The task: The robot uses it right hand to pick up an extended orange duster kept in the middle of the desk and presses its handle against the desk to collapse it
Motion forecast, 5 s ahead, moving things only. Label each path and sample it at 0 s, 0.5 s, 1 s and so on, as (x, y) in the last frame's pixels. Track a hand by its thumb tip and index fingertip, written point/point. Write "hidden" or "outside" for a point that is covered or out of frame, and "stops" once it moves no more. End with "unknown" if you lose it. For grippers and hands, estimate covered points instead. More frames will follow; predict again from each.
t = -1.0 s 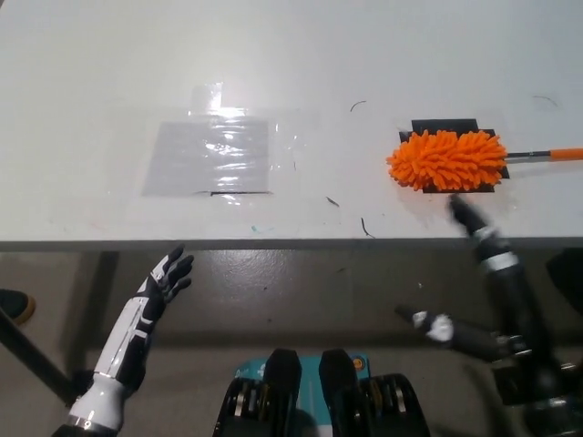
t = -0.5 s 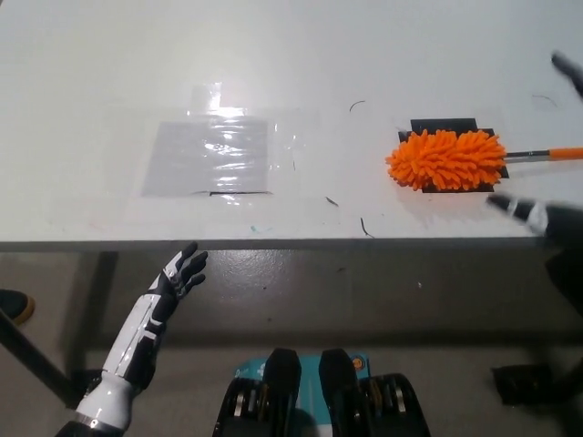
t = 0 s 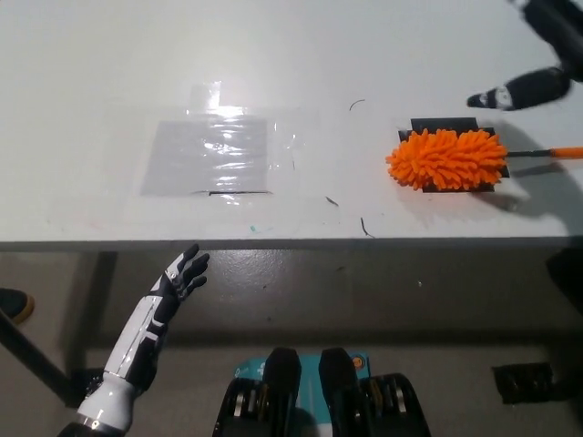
orange duster: (472, 159) (472, 159) (472, 159) (472, 159) (471, 160) (468, 153) (469, 116) (477, 77) hidden (464, 4) (477, 17)
right robot hand: (469, 102)/(496, 0) (451, 136)/(424, 53) (435, 166)/(405, 92) (441, 188)/(414, 119) (449, 193)/(429, 131) (440, 162)/(432, 118) (440, 117)/(446, 64) (451, 75)/(462, 16) outside outside outside

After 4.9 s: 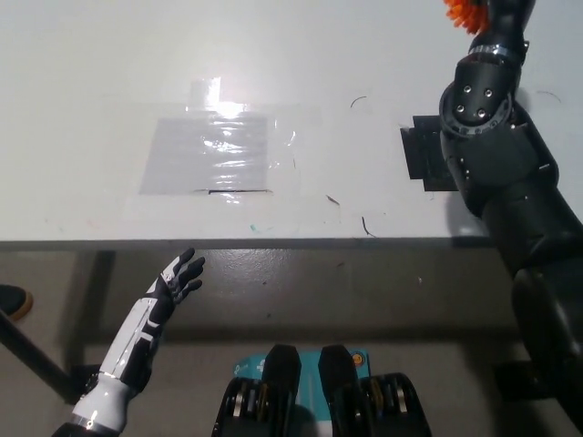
orange duster: (480, 9) (465, 48) (443, 81) (457, 72) hidden hidden (454, 90) (451, 128) stops
right robot hand: outside (424, 50)/(487, 14) (409, 71)/(467, 33) (427, 76)/(481, 40) outside outside (439, 113)/(435, 43) (406, 126)/(403, 42) (368, 61)/(410, 0) (384, 209)/(403, 94) (389, 358)/(416, 237)

